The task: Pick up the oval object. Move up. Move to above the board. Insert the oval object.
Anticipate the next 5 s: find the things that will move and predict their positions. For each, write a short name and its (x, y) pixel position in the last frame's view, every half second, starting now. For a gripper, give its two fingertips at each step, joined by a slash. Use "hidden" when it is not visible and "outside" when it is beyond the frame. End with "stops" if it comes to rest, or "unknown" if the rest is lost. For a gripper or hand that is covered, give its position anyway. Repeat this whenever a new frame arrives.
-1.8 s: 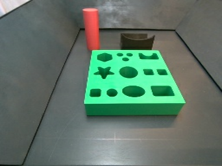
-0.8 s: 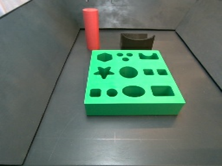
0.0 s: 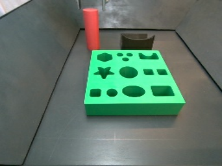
red oval peg: (92, 29) (92, 29) (92, 29) (92, 29) (92, 29) (91, 29) (90, 29) (89, 29) (89, 28) (89, 23) (86, 16)
gripper: (103, 10)/(82, 9) (103, 13)/(81, 13) (103, 17)/(81, 17) (102, 22)/(81, 22) (101, 24)/(80, 23) (101, 24)/(80, 24) (100, 25)/(79, 24) (94, 25)/(84, 25) (94, 24)/(85, 24) (95, 18)/(85, 18) (93, 8)/(82, 8)

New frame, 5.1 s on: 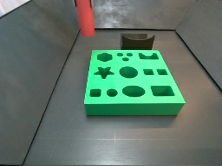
red oval peg: (86, 15) (79, 8) (79, 5) (82, 4) (96, 5) (102, 7) (102, 10) (103, 15) (107, 18) (115, 20) (126, 25)
gripper: (91, 7)/(80, 7) outside outside outside outside outside outside outside outside outside (148, 9)/(126, 7)

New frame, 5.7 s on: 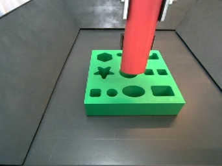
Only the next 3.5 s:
red oval peg: (140, 31) (143, 40) (143, 50) (141, 58) (141, 63) (139, 64) (137, 67) (136, 71)
gripper: (154, 21)/(133, 20) (154, 34)/(135, 34) (154, 44)/(136, 44) (152, 52)/(134, 51) (151, 57)/(135, 56) (149, 58)/(132, 58) (146, 63)/(129, 64) (145, 68)/(129, 69)

